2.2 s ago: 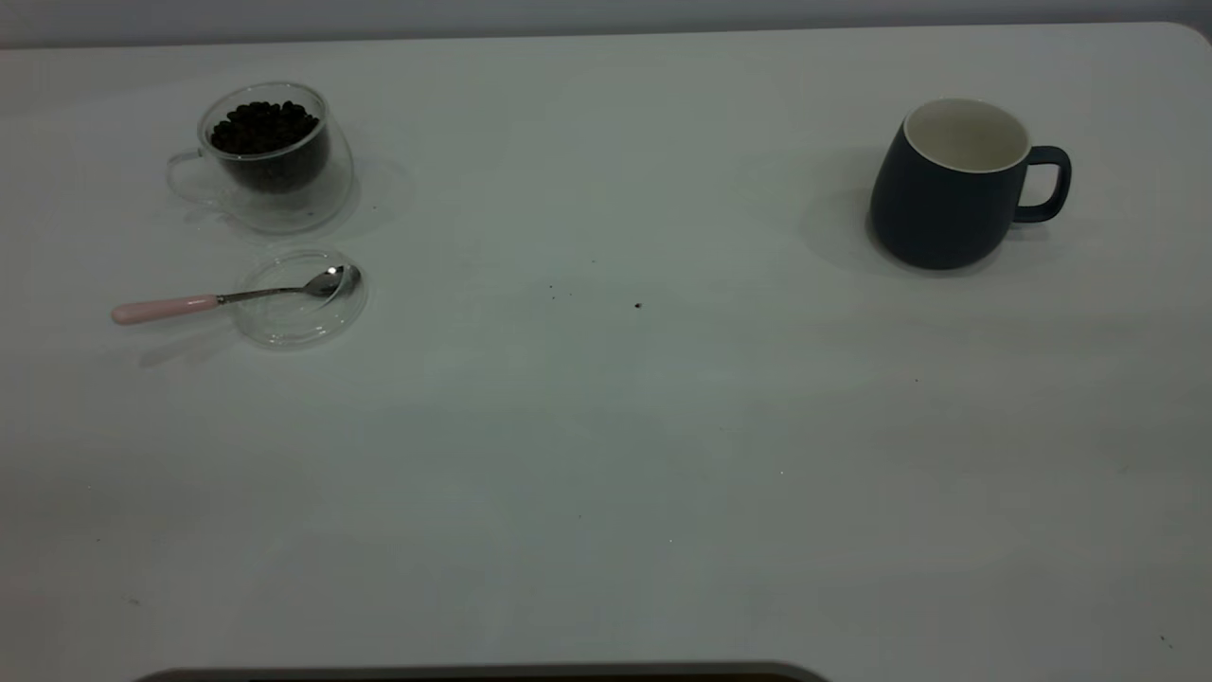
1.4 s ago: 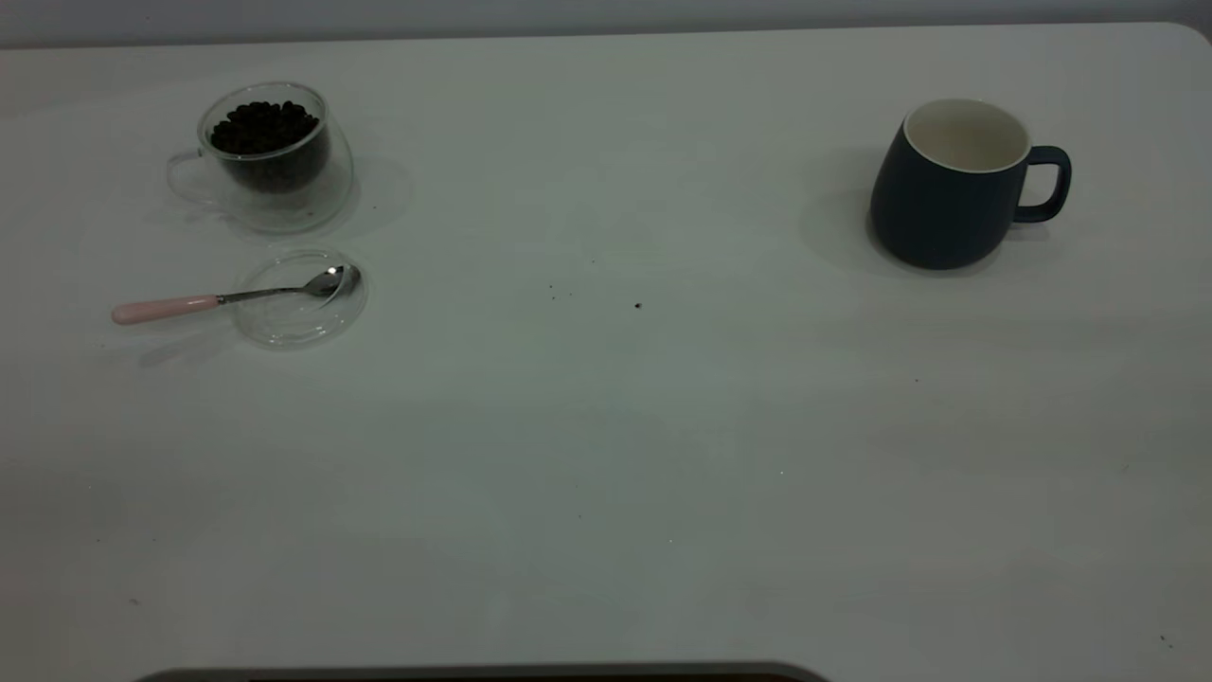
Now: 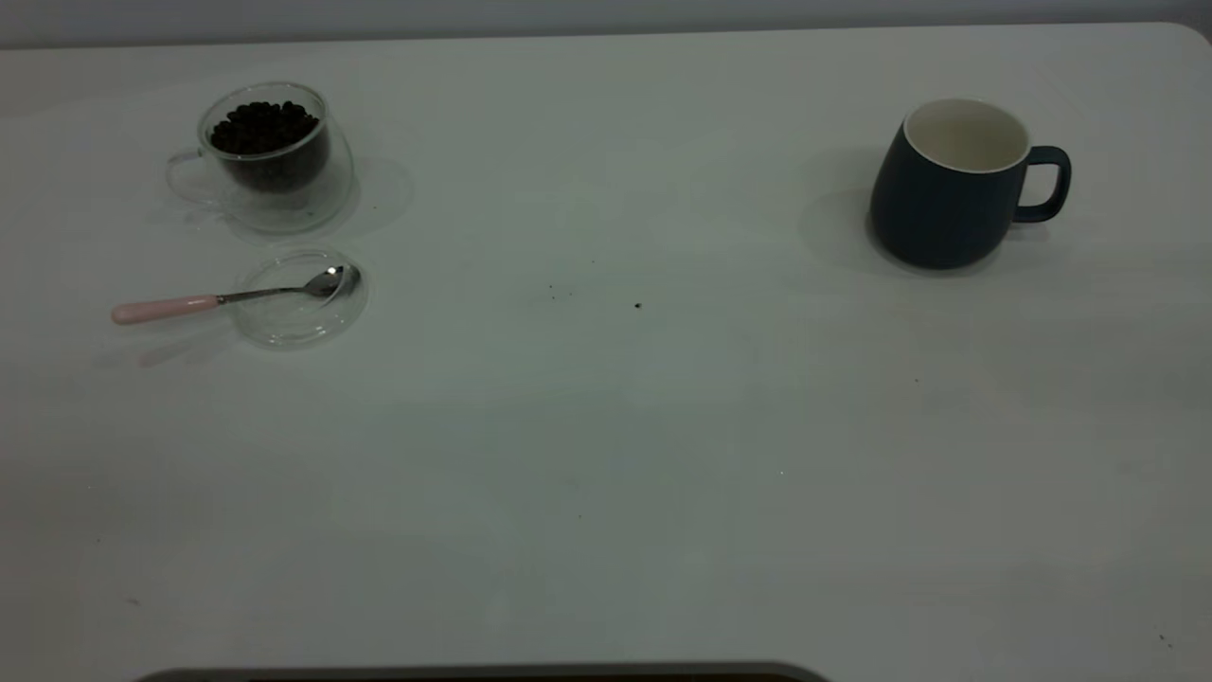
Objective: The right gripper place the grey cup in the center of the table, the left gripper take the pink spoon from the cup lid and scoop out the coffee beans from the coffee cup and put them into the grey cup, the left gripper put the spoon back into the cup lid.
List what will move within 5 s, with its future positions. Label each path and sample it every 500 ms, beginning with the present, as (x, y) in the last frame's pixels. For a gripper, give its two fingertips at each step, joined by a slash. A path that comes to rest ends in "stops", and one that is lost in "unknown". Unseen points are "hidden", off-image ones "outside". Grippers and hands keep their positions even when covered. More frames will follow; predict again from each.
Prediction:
dark grey cup: (966, 184) (966, 184) (966, 184) (966, 184) (966, 184) (911, 189) (768, 206) (669, 219) stops
right gripper: outside outside (1127, 174)/(1155, 189) (1104, 178)/(1127, 195) (1066, 184)/(1079, 204) (981, 198)/(989, 219) (823, 226)/(830, 247) (723, 246)/(731, 267) outside outside outside

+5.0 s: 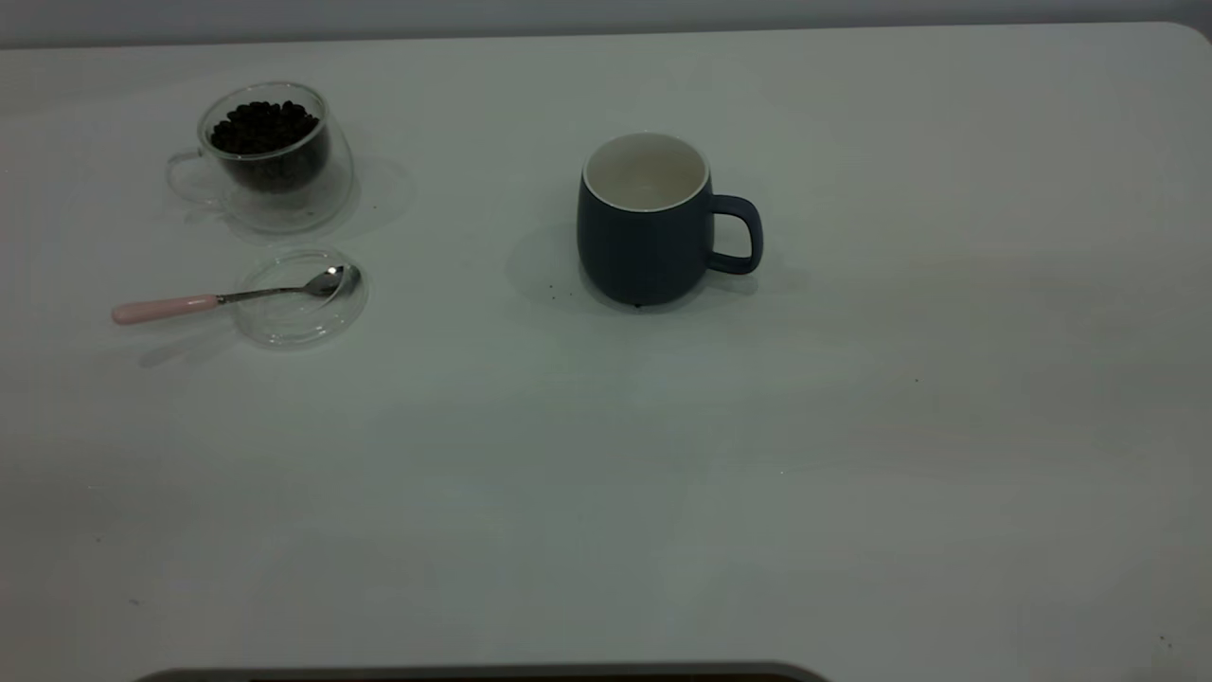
left gripper: outside outside outside outside outside outside outside outside (64, 47)/(55, 71) (19, 154)/(16, 179) (33, 260)/(31, 284)

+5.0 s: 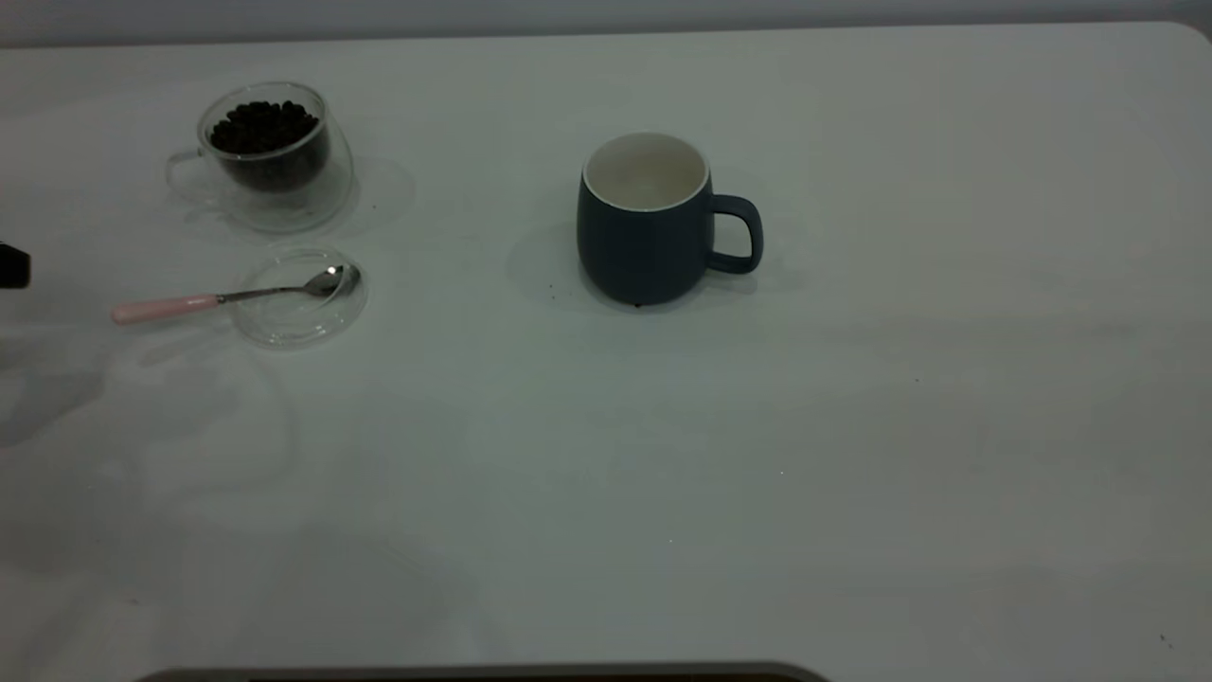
pink-handled spoon: (235, 296) (235, 296) (235, 296) (236, 292) (238, 287) (239, 286) (198, 184) (147, 56) (125, 0) (151, 54) (169, 82)
left gripper: (28, 260)/(27, 282) (92, 267)/(81, 306) (156, 274)/(135, 330) (179, 278)/(161, 329) (175, 282)/(167, 311) (174, 284)/(169, 307) outside outside outside (81, 44)/(72, 68) (94, 54)/(84, 79)

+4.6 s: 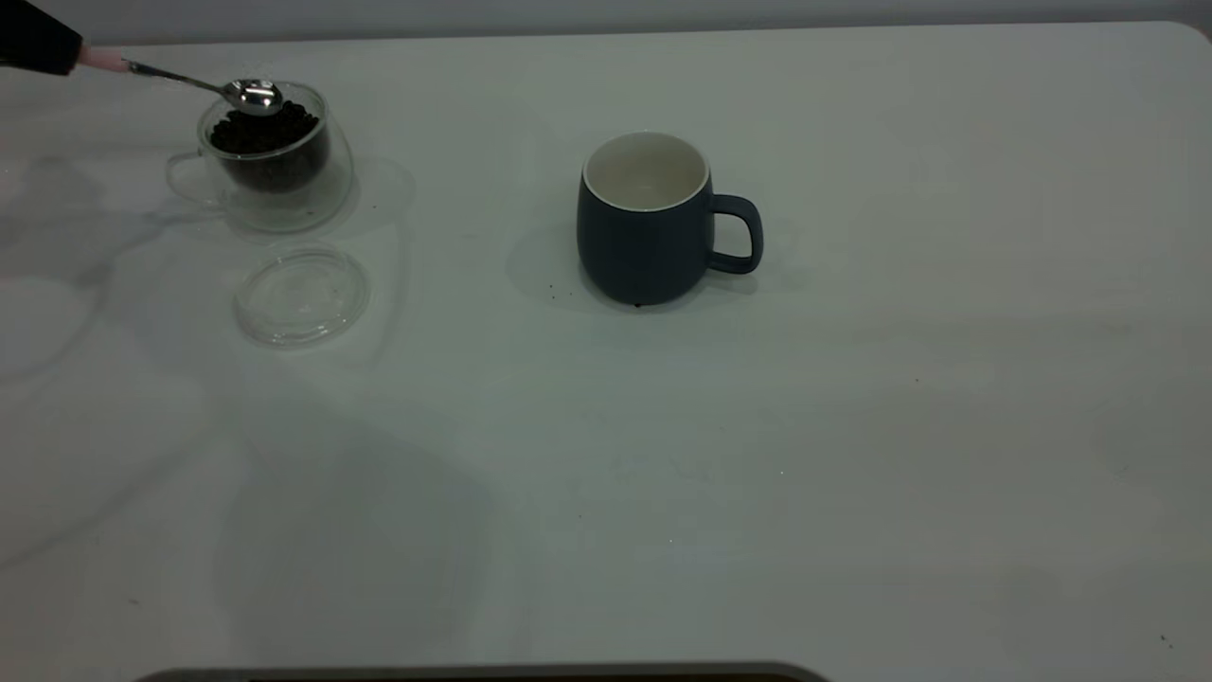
pink-handled spoon: (161, 74) (173, 85) (180, 98) (176, 114) (176, 119) (175, 119) (158, 121) (157, 113) (159, 104) (166, 79) (174, 72)
left gripper: (81, 44)/(72, 68) (99, 59)/(89, 83) (111, 74)/(101, 99) (108, 90)/(99, 114) (108, 93)/(99, 119) (108, 93)/(99, 119) (89, 93)/(80, 121) (87, 86)/(77, 115) (89, 77)/(79, 107) (91, 55)/(86, 85) (97, 48)/(92, 78)

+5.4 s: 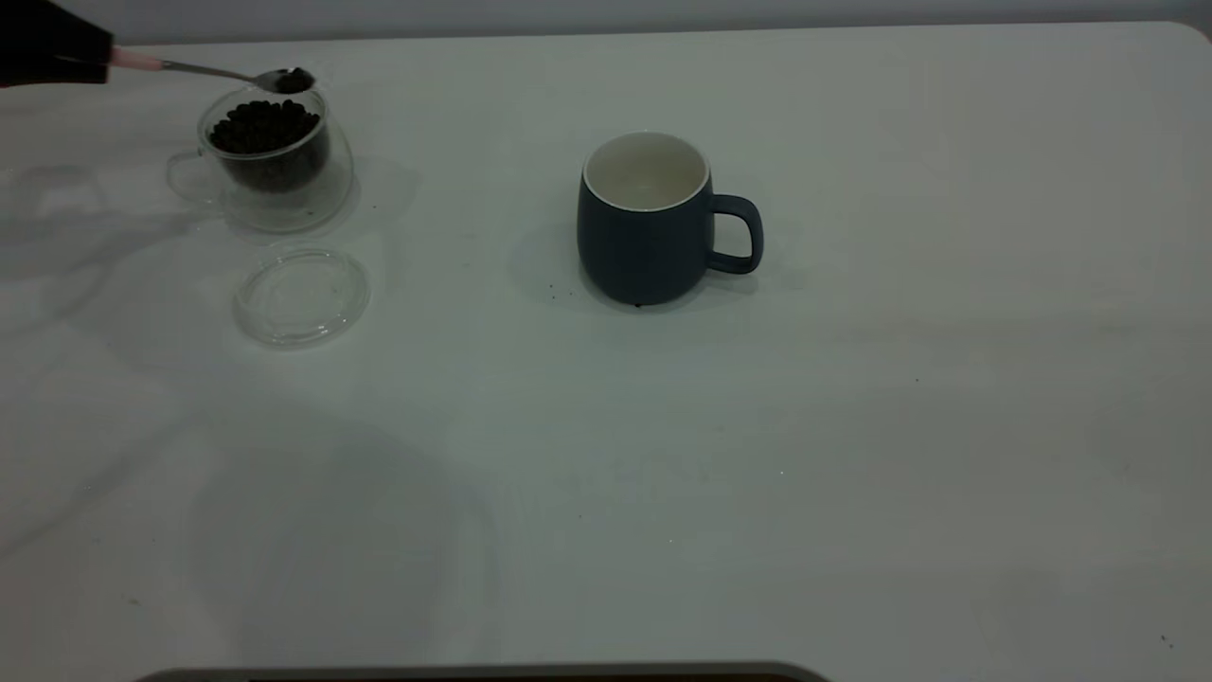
pink-handled spoon: (189, 68) (308, 51) (411, 52) (485, 62) (531, 72) (538, 72) (538, 72) (517, 69) (359, 14) (126, 179) (140, 250)
left gripper: (114, 44)/(108, 74) (234, 23)/(228, 54) (338, 21)/(330, 51) (412, 27)/(402, 57) (457, 36)/(445, 66) (464, 38)/(451, 68) (461, 38)/(449, 66) (447, 36)/(434, 64) outside (22, 145)/(15, 179) (57, 225)/(47, 256)

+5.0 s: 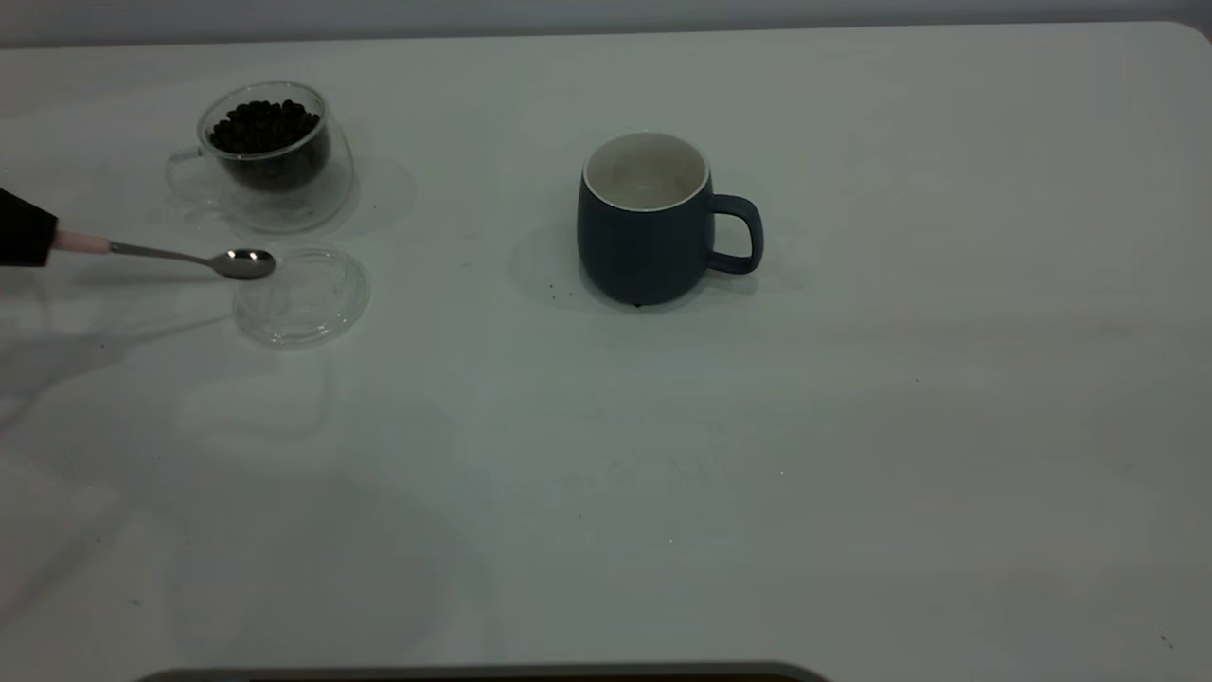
pink-handled spoon: (140, 250) (202, 274) (227, 267) (240, 281) (236, 284) stops
left gripper: (57, 225)/(47, 256) (134, 250)/(121, 278) (161, 247)/(150, 275) (175, 269)/(162, 297) (97, 178)/(84, 204) (23, 91)/(9, 114) outside outside outside outside outside

